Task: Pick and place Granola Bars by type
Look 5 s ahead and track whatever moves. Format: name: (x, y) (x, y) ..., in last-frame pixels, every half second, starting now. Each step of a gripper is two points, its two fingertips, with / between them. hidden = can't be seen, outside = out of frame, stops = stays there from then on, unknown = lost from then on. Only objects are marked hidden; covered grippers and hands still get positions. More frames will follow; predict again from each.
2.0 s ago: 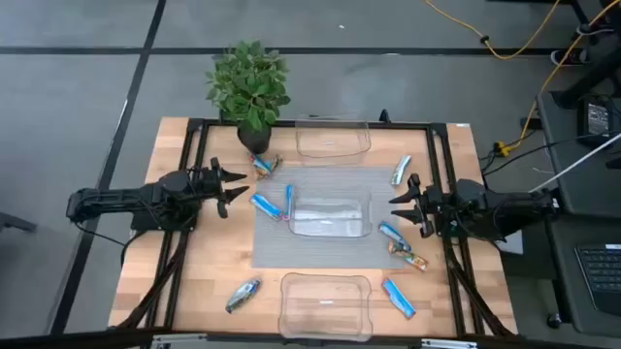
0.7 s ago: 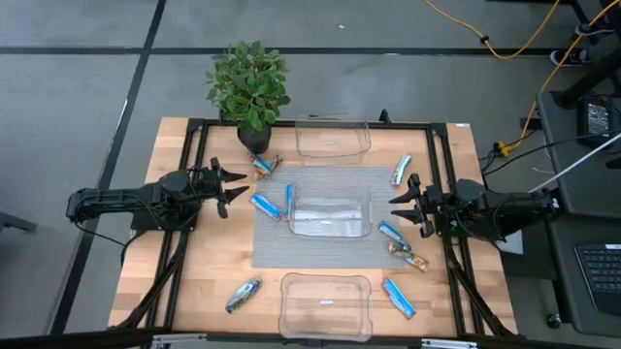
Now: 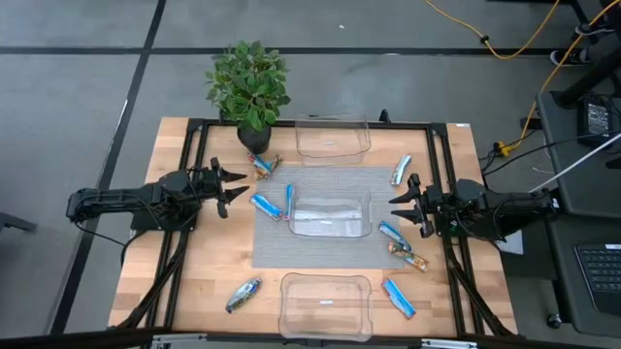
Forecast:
robot's left gripper: (247, 177)/(249, 187) (247, 177)/(249, 187) (247, 176)/(249, 186) (243, 166)/(245, 175) (242, 143)/(245, 154) (266, 157)/(268, 168) (268, 176)/(268, 187) (262, 194)/(261, 204) (261, 202)/(260, 211) (266, 195)/(266, 212) (266, 202)/(265, 217)

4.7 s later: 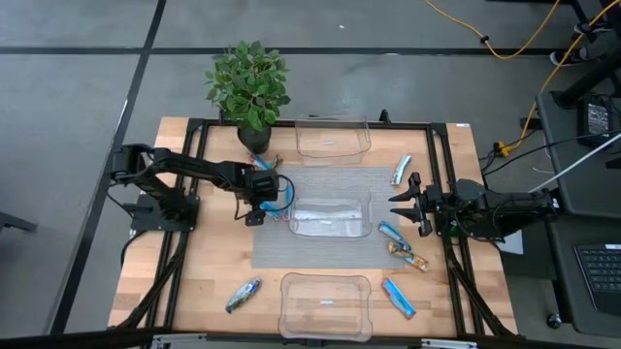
blue granola bar: (267, 207) (268, 207) (269, 207) (267, 202) (261, 180) (261, 163) (272, 159) (309, 170) (328, 187) (331, 201) (328, 208)
robot's left gripper: (266, 198)/(266, 215) (266, 201)/(265, 216) (265, 204)/(265, 212) (258, 206)/(259, 210) (267, 180)/(267, 182) (251, 163)/(251, 166) (276, 157)/(276, 161) (311, 170)/(311, 173) (327, 191)/(327, 194) (328, 203)/(328, 206) (325, 207)/(325, 209)

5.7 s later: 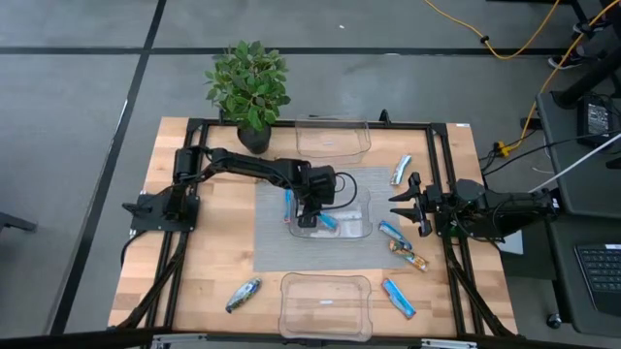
robot's left gripper: (322, 209)/(321, 215) (324, 199)/(323, 208) (326, 181)/(325, 189) (302, 160)/(305, 168) (275, 164)/(278, 172) (270, 186)/(274, 192) (274, 187)/(277, 191) (272, 178)/(279, 185) (283, 185)/(290, 192) (285, 191)/(292, 197) (286, 193)/(290, 196)

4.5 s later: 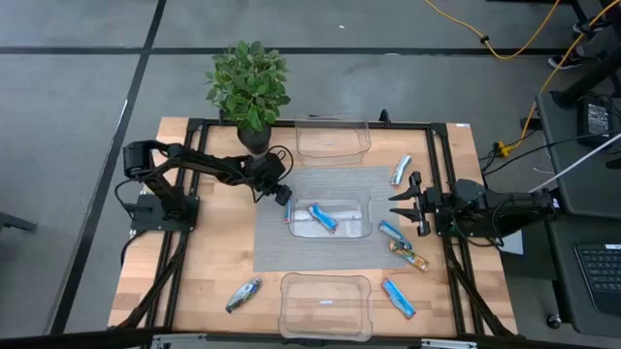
blue granola bar: (288, 205) (290, 205) (285, 202) (276, 193) (268, 191) (261, 190) (269, 184) (281, 177) (294, 174) (314, 179) (323, 182)
robot's left gripper: (285, 191)/(292, 197) (286, 193)/(290, 196) (287, 194)/(287, 194) (276, 183)/(276, 184) (270, 174)/(270, 175) (264, 173)/(264, 175) (263, 171)/(263, 173) (279, 159)/(279, 161) (299, 158)/(299, 159) (323, 164)/(323, 166) (330, 168)/(330, 169)

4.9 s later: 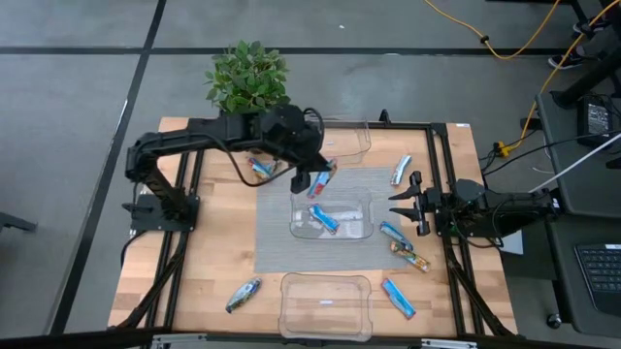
blue granola bar: (322, 180) (326, 189) (330, 197) (332, 204) (335, 210) (335, 214) (335, 218) (342, 224) stops
robot's left gripper: (330, 166)/(330, 167) (332, 180)/(332, 181) (339, 188)/(339, 189) (346, 195)/(345, 196) (346, 203)/(346, 204) (345, 208)/(344, 209) (342, 209)/(340, 213) (347, 193)/(343, 204) (328, 173)/(325, 183) (307, 169)/(305, 177) (296, 193)/(294, 202)

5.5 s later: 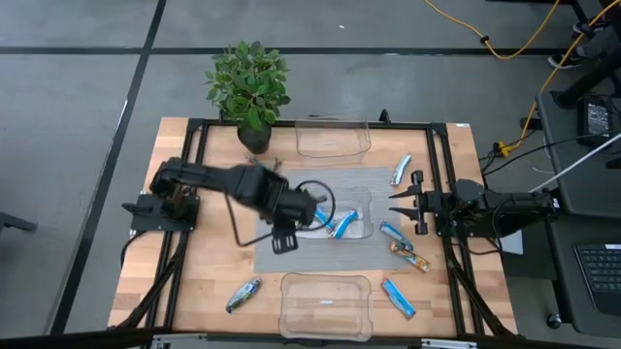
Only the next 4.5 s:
silver and blue granola bar: (244, 295) (244, 295) (244, 295) (244, 295) (244, 295) (246, 294) (249, 293) (254, 293) (266, 281) (280, 274)
robot's left gripper: (289, 217)/(291, 228) (246, 258)/(251, 267) (231, 292)/(237, 300) (230, 298)/(237, 308) (233, 300)/(241, 311) (233, 300)/(239, 307) (242, 302)/(244, 304) (247, 309)/(248, 311) (252, 290)/(253, 292) (269, 281)/(270, 284)

